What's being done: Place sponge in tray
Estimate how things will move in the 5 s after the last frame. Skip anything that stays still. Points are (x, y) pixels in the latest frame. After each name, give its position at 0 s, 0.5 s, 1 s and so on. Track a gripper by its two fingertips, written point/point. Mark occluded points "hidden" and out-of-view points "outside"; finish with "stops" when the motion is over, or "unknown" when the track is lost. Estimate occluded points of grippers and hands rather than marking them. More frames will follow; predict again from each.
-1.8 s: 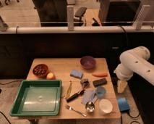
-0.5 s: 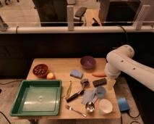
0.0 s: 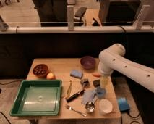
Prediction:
robot's right gripper: (101, 85)/(98, 68) (96, 84)/(93, 67) (92, 82)/(90, 66) (88, 81)/(87, 66) (85, 81)/(84, 66) (83, 80)/(82, 66) (81, 80)/(80, 66) (79, 79)/(78, 66) (77, 80)/(77, 66) (76, 79)/(75, 66) (75, 78)/(74, 66)

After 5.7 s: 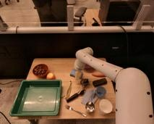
blue sponge: (77, 74) (77, 74) (77, 74) (77, 74) (76, 74) (76, 73) (76, 69) (77, 68) (77, 67) (78, 67) (78, 66)
robot's right gripper: (75, 78)/(73, 66) (76, 78)/(73, 66) (76, 78)/(73, 66) (76, 78)/(74, 66) (75, 76)/(74, 67) (75, 72)/(74, 69) (76, 69)/(76, 68) (77, 68)/(76, 65) (77, 67)/(76, 65) (78, 66)/(77, 65) (78, 66)/(77, 64)

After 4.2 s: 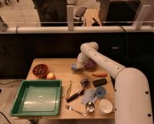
blue sponge: (77, 67) (78, 67) (78, 66) (78, 66) (78, 65) (78, 65) (77, 64) (76, 64) (75, 64) (74, 63) (73, 63)
robot's right gripper: (77, 66)/(77, 65) (77, 66)/(77, 65) (78, 65)/(78, 64) (78, 65)/(78, 64) (78, 64)/(77, 63) (77, 64)/(77, 63) (76, 64)/(76, 62) (75, 63)/(75, 62) (75, 63)/(74, 61) (74, 63)/(73, 61) (72, 62)/(72, 61)

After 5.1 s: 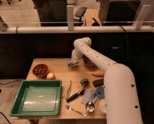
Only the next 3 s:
blue sponge: (73, 63) (72, 62) (71, 61) (70, 60) (69, 59) (69, 58) (69, 57)
robot's right gripper: (72, 62)/(72, 61) (71, 61)/(70, 60) (70, 60)/(69, 59) (70, 59)/(69, 58) (69, 58)/(69, 57) (69, 58)/(69, 57) (70, 57)/(69, 56)

